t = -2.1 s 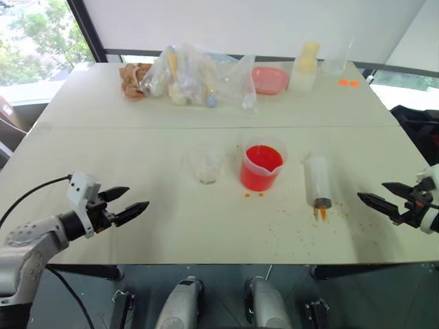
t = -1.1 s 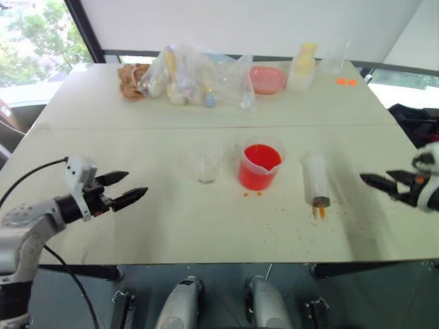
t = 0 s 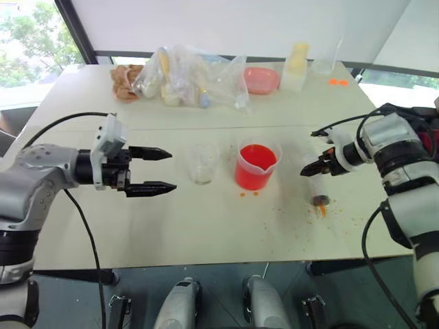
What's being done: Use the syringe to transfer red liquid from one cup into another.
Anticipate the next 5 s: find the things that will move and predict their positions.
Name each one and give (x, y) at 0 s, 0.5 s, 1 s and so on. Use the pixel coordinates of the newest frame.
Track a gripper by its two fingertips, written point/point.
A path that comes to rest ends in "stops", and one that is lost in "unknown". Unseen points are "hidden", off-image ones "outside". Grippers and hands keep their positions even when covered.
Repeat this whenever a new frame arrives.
clear syringe with orange tip: (316, 176) (309, 147) (286, 75) (261, 113) (261, 113) (261, 113) (261, 116) (262, 112) (258, 112) stops
left gripper: (172, 156)/(177, 186) (167, 143)/(176, 172) (167, 94)/(180, 122) (207, 43)/(221, 79) (237, 30)/(251, 72) (254, 45)/(266, 87) (259, 47)/(266, 82) (270, 66)/(267, 74) (263, 57)/(265, 73) (257, 45)/(265, 70) (237, 41)/(249, 67)
right gripper: (300, 174)/(306, 169) (294, 140)/(304, 134) (274, 65)/(295, 58) (248, 111)/(273, 102) (248, 112)/(272, 104) (247, 114)/(272, 106) (248, 116)/(272, 109) (250, 110)/(273, 105) (246, 113)/(269, 108) stops

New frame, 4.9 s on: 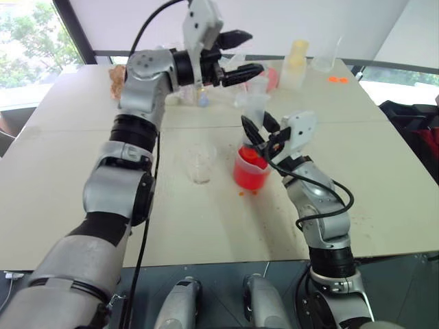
clear syringe with orange tip: (254, 111) (268, 104) (200, 84) (189, 110) (187, 109) (186, 108) (189, 108) (189, 106) (190, 107) stops
left gripper: (252, 36)/(264, 68) (195, 55)/(206, 63) (150, 108)/(168, 123) (156, 99)/(172, 120) (148, 54)/(167, 77) (145, 24)/(165, 50) (152, 37)/(171, 65) (156, 45)/(174, 73) (169, 46)/(181, 69) (182, 47)/(189, 66) (186, 62)/(195, 76)
right gripper: (241, 116)/(265, 111) (254, 106)/(279, 101) (185, 87)/(213, 84) (177, 117)/(200, 108) (175, 116)/(197, 108) (174, 117)/(195, 108) (176, 115)/(199, 107) (177, 113)/(200, 106) stops

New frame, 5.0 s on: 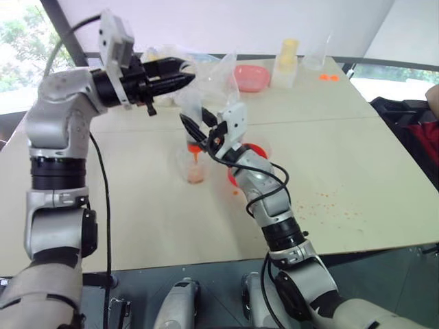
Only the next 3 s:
clear syringe with orange tip: (192, 108) (201, 108) (200, 112) (227, 105) (276, 90) (301, 135) (297, 176)
left gripper: (186, 62)/(195, 76) (192, 64)/(200, 75) (191, 69)/(199, 82) (172, 89)/(183, 109) (162, 131)/(173, 151) (170, 151)/(182, 173) (176, 169)/(189, 191)
right gripper: (180, 114)/(202, 107) (189, 101)/(213, 97) (188, 105)/(212, 101) (215, 96)/(237, 93) (268, 79)/(286, 77) (290, 126)/(303, 122) (287, 166)/(296, 162)

